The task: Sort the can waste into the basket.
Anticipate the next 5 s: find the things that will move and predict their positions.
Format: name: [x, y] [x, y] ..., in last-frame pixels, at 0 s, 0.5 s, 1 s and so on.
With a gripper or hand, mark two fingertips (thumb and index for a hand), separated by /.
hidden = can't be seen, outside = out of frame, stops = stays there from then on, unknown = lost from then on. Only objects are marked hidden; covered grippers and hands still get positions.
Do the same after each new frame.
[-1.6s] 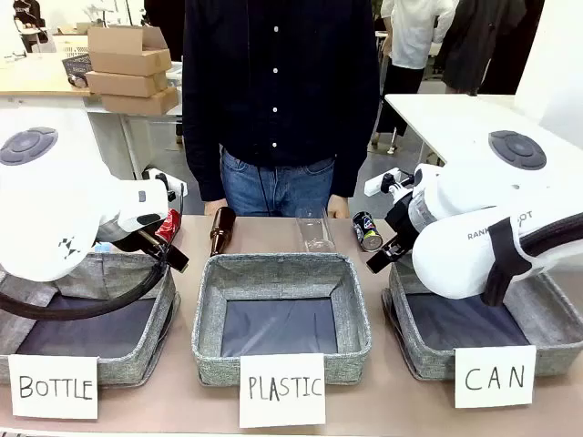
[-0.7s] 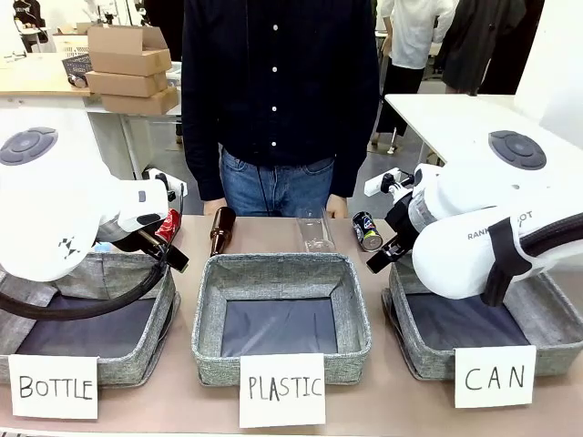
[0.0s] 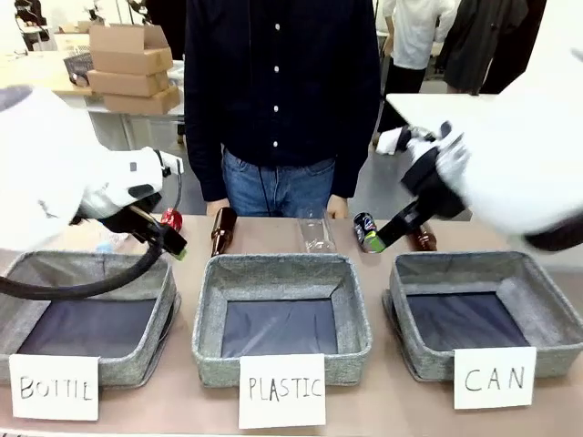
brown glass bottle: [221, 231] [221, 231] [221, 231] [221, 231] [220, 233] [254, 74] [224, 92] [176, 163] [95, 290] [85, 321] [93, 327]
hand on the left: [227, 218]/[220, 227] [226, 218]/[219, 227] [225, 218]/[218, 227] [234, 197]/[229, 205] [235, 221]/[213, 226] [271, 76]/[234, 50] [245, 95]/[201, 73] [199, 166]/[152, 159] [119, 289]/[69, 290] [170, 205]/[150, 214] [216, 198]/[209, 206]
robot's left gripper: [176, 251]/[143, 234] [147, 212]/[110, 189] [86, 169]/[85, 173] [47, 136]/[72, 181] [19, 139]/[49, 179] stops
robot's right gripper: [408, 221]/[378, 240] [491, 177]/[460, 199] [460, 199]/[451, 171] [513, 157]/[531, 93] [503, 170]/[519, 107] [449, 185]/[428, 149] [452, 202]/[411, 200] [446, 205]/[404, 206] [391, 209]/[357, 209] [377, 216]/[345, 216] [382, 229]/[349, 230]

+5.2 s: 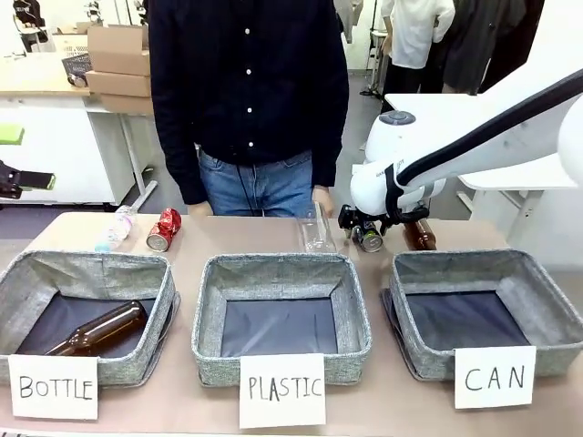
black Pepsi can: [367, 231] [367, 231] [368, 230] [397, 211] [516, 241] [506, 262] [489, 320] stops
large clear plastic bottle: [315, 234] [315, 234] [315, 234] [315, 234] [274, 145] hidden [262, 0] [266, 275] [276, 306] [280, 319] [280, 319]
hand on the left: [210, 218]/[203, 226] [205, 218]/[198, 226] [215, 218]/[208, 226] [226, 218]/[219, 227] [222, 219]/[214, 228] [224, 219]/[216, 228] [220, 219]/[213, 228] [220, 218]/[211, 227] [216, 218]/[208, 226] [212, 218]/[205, 226] [205, 219]/[197, 227]
hand on the right: [315, 215]/[323, 219] [312, 215]/[320, 220] [310, 207]/[322, 215] [290, 217]/[326, 225] [291, 135]/[287, 178] [275, 22]/[285, 30] [268, 0]/[285, 0] [285, 252]/[309, 285] [292, 229]/[307, 257] [311, 218]/[320, 230] [318, 216]/[326, 220]
robot's right gripper: [374, 235]/[358, 235] [367, 234]/[364, 234] [374, 234]/[360, 234] [396, 217]/[382, 219] [513, 251]/[498, 254] [521, 254]/[491, 260] [523, 252]/[487, 258] [497, 220]/[471, 204] [490, 177]/[492, 133] [494, 187]/[489, 149] [495, 187]/[490, 149]

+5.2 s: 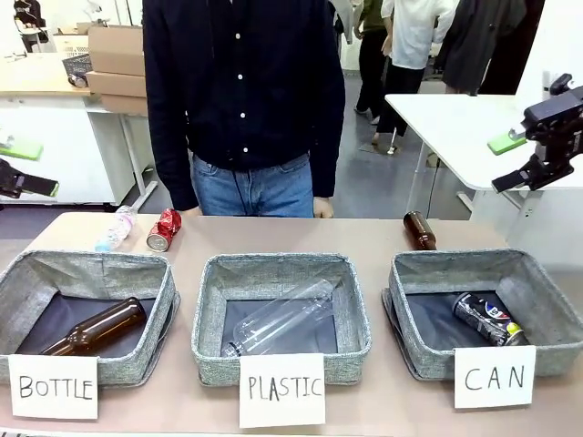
brown glass bottle: [420, 233] [420, 233] [420, 233] [419, 233] [395, 203] [300, 64] [279, 2] stops
crushed red can: [164, 229] [164, 229] [164, 229] [164, 229] [163, 229] [161, 230] [166, 231] [166, 231] [165, 225] [136, 212] [99, 216]
hand on the left: [200, 219]/[193, 228] [205, 218]/[197, 227] [218, 218]/[209, 227] [227, 218]/[219, 227] stops
hand on the right: [316, 217]/[324, 221] [318, 216]/[325, 220] [376, 207]/[390, 210] [418, 209]/[440, 210] [383, 210]/[407, 208] [287, 62]/[308, 66] [272, 5]/[288, 0] [274, 5]/[290, 0] [275, 5]/[292, 0] [275, 3]/[291, 0] [272, 1]/[289, 0]
robot's left gripper: [39, 153]/[56, 185] [142, 191]/[114, 192] [148, 196]/[117, 195] [175, 216]/[144, 216] [187, 221]/[156, 219] [186, 224]/[154, 224] [180, 230]/[163, 230] [180, 230]/[165, 230] [181, 230]/[166, 231] [160, 189]/[146, 191] [105, 240]/[98, 236]

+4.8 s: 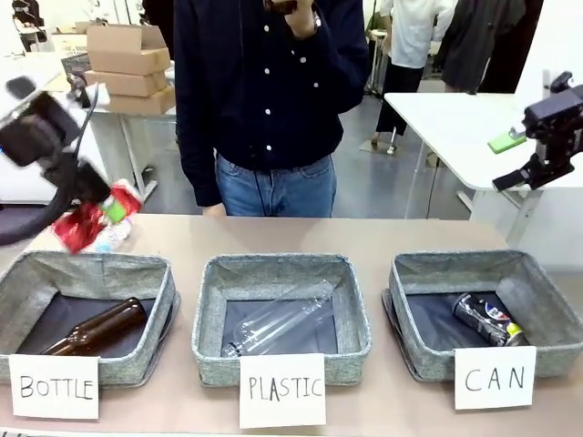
crushed red can: [97, 216] [100, 216] [248, 238] [395, 260] [492, 278] [492, 301] [462, 316] [449, 315] stops
hand on the left: [224, 218]/[217, 227] [224, 218]/[217, 227] outside outside outside [224, 218]/[217, 227] [224, 218]/[217, 227] [224, 218]/[217, 227] [224, 217]/[216, 226] [246, 183]/[239, 195] [268, 66]/[270, 75]
robot's left gripper: [114, 225]/[106, 222] [120, 216]/[111, 214] [183, 207]/[175, 203] [413, 249]/[402, 233] [528, 288]/[513, 270] [530, 292]/[510, 267] [529, 291]/[498, 253] [394, 260]/[367, 235] [248, 213]/[218, 218] [73, 135]/[76, 174] [46, 133]/[57, 174]
robot's right gripper: [496, 186]/[491, 148] [496, 186]/[491, 148] [514, 183]/[506, 147] outside outside outside outside outside outside/[574, 148] [469, 187]/[446, 139] [458, 181]/[435, 130]

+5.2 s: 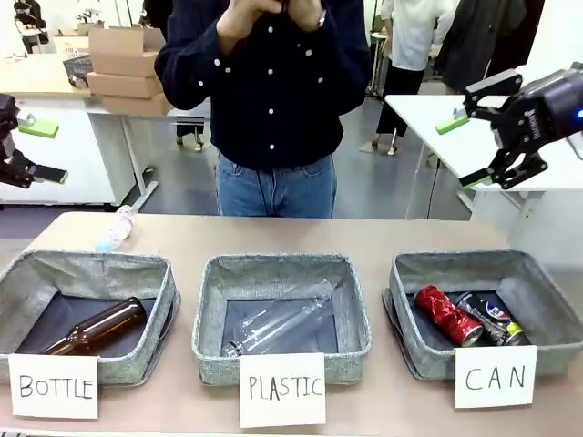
brown glass bottle: [283, 0] [211, 25] [48, 302] [55, 318] [61, 324] stops
small plastic bottle with blue cap: [116, 229] [116, 229] [116, 229] [116, 229] [116, 229] [116, 229] [116, 229] [140, 222] [179, 203] hidden hidden
hand on the left: [273, 2]/[281, 8] [231, 38]/[191, 5] [68, 301]/[23, 299] [162, 199]/[143, 208] [200, 205]/[190, 213] [208, 218]/[200, 225] [186, 200]/[169, 204] [171, 205]/[142, 205] [215, 123]/[189, 123] [246, 0]/[234, 0] [248, 111]/[224, 117]
hand on the right: [287, 2]/[297, 0] [314, 185]/[320, 199] [332, 213]/[337, 217] [327, 215]/[334, 219] [316, 216]/[324, 220] [312, 216]/[320, 221] [317, 218]/[324, 224] [325, 218]/[333, 226] [329, 218]/[337, 226] stops

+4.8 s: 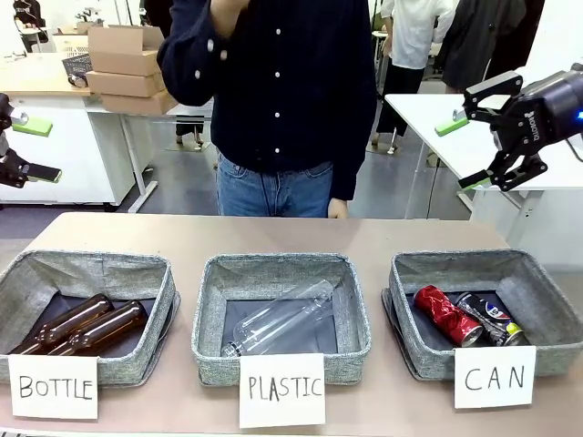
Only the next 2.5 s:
small plastic bottle with blue cap: hidden [226, 292] [227, 306] [229, 318] stops
hand on the left: [250, 0]/[237, 0] [246, 277]/[206, 293] [244, 229]/[223, 242] [219, 217]/[210, 224] [210, 218]/[201, 226] [208, 218]/[200, 226]
hand on the right: [331, 218]/[339, 226] [332, 217]/[341, 221] [326, 217]/[335, 222] [317, 217]/[325, 222] stops

